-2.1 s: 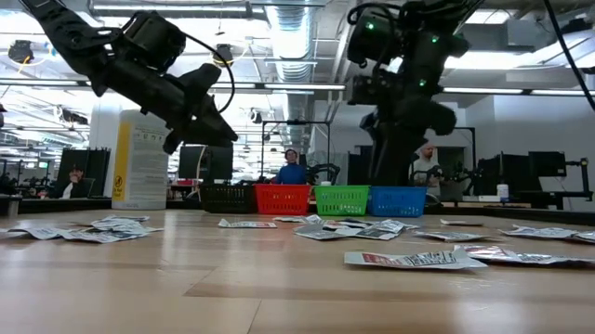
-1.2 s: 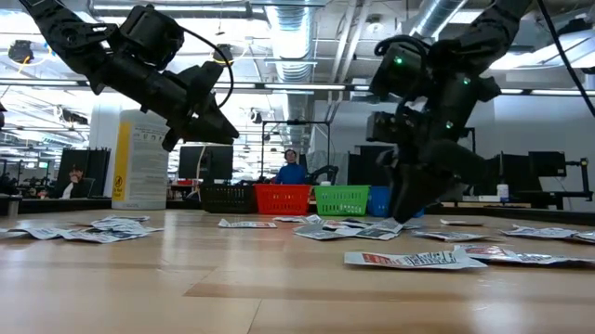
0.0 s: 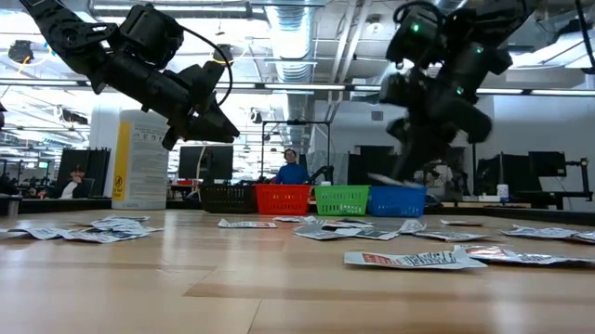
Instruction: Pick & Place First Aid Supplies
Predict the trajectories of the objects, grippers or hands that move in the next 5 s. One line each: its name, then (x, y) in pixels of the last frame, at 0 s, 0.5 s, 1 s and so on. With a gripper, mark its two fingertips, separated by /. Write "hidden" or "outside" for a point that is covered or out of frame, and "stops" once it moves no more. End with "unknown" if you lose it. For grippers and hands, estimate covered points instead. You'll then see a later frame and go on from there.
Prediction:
white first aid packet: (390, 181) (372, 179) (354, 178) (336, 176) hidden hidden hidden hidden hidden hidden hidden
robot's left gripper: (233, 139)/(237, 135) (230, 141)/(235, 136) (224, 143)/(229, 138) (221, 143)/(226, 139) (225, 141)/(230, 137) (230, 139)/(235, 134) (232, 137)/(236, 132) stops
robot's right gripper: (396, 182)/(396, 182) (338, 130)/(338, 130) (337, 163)/(337, 163) (344, 173)/(345, 172) (349, 162)/(351, 158) (393, 139)/(389, 139) (458, 173)/(445, 175) (461, 191)/(448, 191) (462, 207)/(449, 206) (450, 252)/(438, 249) (449, 254)/(448, 253)

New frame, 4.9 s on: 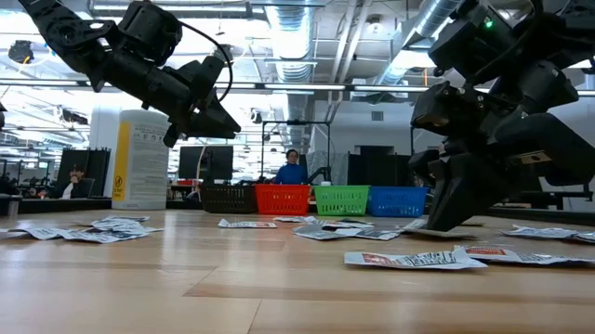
white first aid packet: (443, 233) (462, 217) (439, 192) (392, 165) (370, 156) (348, 147) (335, 161) hidden hidden hidden hidden
robot's right gripper: (449, 253)/(448, 253) (472, 234)/(471, 234) (432, 165)/(432, 165) (395, 158)/(395, 158) (364, 131)/(364, 131) (355, 132)/(355, 132) (344, 159)/(344, 159) (345, 166)/(346, 166) (335, 157)/(340, 156) (333, 152)/(334, 149) (355, 170)/(346, 167)

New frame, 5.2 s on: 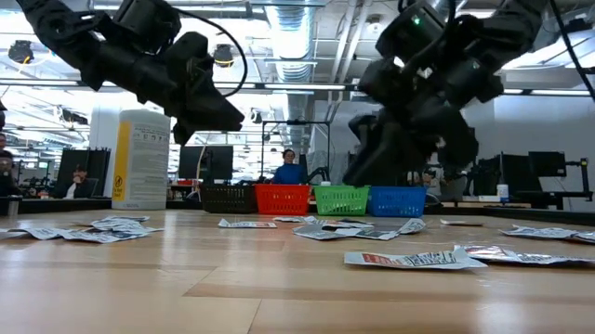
white first aid packet: (348, 229) (348, 229) (350, 229) (353, 229) (356, 228) (356, 228) (356, 228) (355, 227) (324, 178) (318, 168) (324, 166)
white first aid packet: (371, 234) (371, 234) (371, 234) (371, 234) (371, 234) (371, 234) (371, 234) (371, 234) (358, 233) stops
robot's left gripper: (240, 127)/(242, 120) (234, 113)/(233, 103) (234, 112)/(235, 104) (234, 117)/(235, 108) (232, 115)/(234, 107) (232, 115)/(234, 107) (232, 116)/(234, 108) (232, 116)/(234, 108) (232, 116)/(234, 108) (233, 123)/(236, 117) (233, 138)/(237, 134)
robot's right gripper: (352, 184)/(344, 181) (351, 217)/(344, 213) (373, 233)/(365, 229) (387, 255)/(387, 255) (377, 223)/(377, 222) (373, 222)/(369, 219) (381, 254)/(378, 251) (375, 240)/(375, 240) (325, 176)/(325, 176) (308, 159)/(308, 159) (323, 164)/(323, 164)

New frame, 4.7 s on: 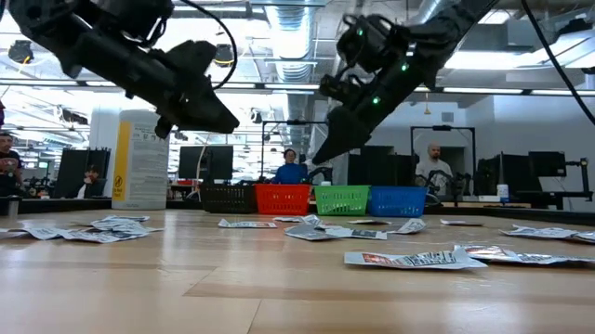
white first aid packet: (316, 164) (329, 168) (348, 173) (354, 174) hidden hidden hidden hidden hidden hidden hidden
robot's right gripper: (314, 162)/(314, 162) (330, 166)/(331, 166) (344, 174)/(344, 173) (348, 174)/(349, 174) (349, 174)/(349, 174) (347, 174)/(349, 173) (320, 160)/(321, 160) (304, 154)/(302, 155) (300, 183)/(298, 183) (306, 193)/(303, 193) (306, 218)/(301, 216)

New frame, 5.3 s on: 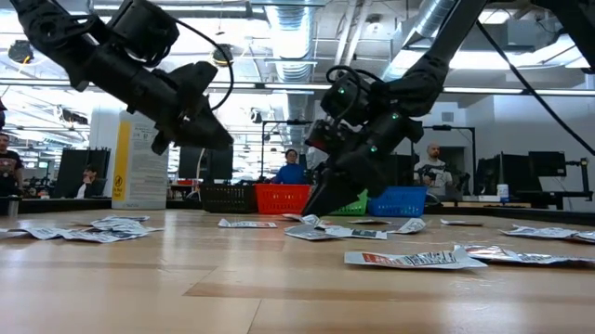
white first aid packet: (297, 217) (297, 216) (291, 200) (285, 185) hidden hidden hidden hidden hidden hidden hidden
robot's left gripper: (227, 148)/(232, 143) (217, 160)/(222, 155) (218, 159)/(223, 154) (218, 159)/(223, 154) (218, 158)/(223, 153) (220, 155)/(225, 150) (220, 153)/(225, 148) stops
robot's right gripper: (307, 231)/(304, 229) (304, 219)/(303, 219) (295, 195)/(295, 195) (293, 185)/(293, 185) (302, 118)/(302, 118) (343, 134)/(343, 134) (344, 149)/(344, 149) (341, 145)/(343, 145) (334, 143)/(335, 143) (325, 139)/(325, 139) (341, 150)/(336, 151)

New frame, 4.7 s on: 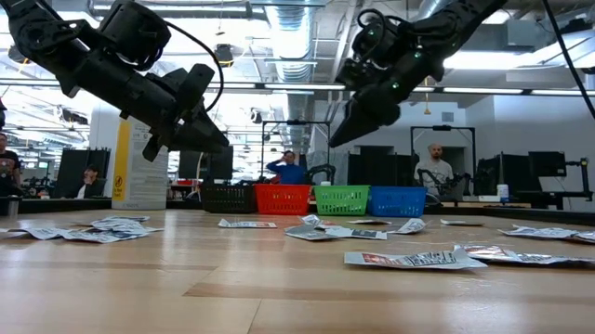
white first aid packet: (358, 233) (358, 233) (358, 233) (355, 233) (352, 233) (350, 233) (351, 232) (359, 232) (356, 232) (345, 229) (343, 226)
robot's left gripper: (222, 149)/(227, 144) (225, 150)/(229, 143) (219, 141)/(221, 132) (207, 129)/(207, 119) (206, 125)/(206, 115) stops
robot's right gripper: (330, 145)/(328, 145) (341, 147)/(336, 149) (342, 135)/(340, 139) (360, 175)/(358, 177) (360, 242)/(359, 239) (366, 254)/(365, 251) (365, 249)/(365, 249) (347, 204)/(347, 203) (360, 229)/(360, 223) (359, 269)/(360, 264) (354, 255)/(354, 254)

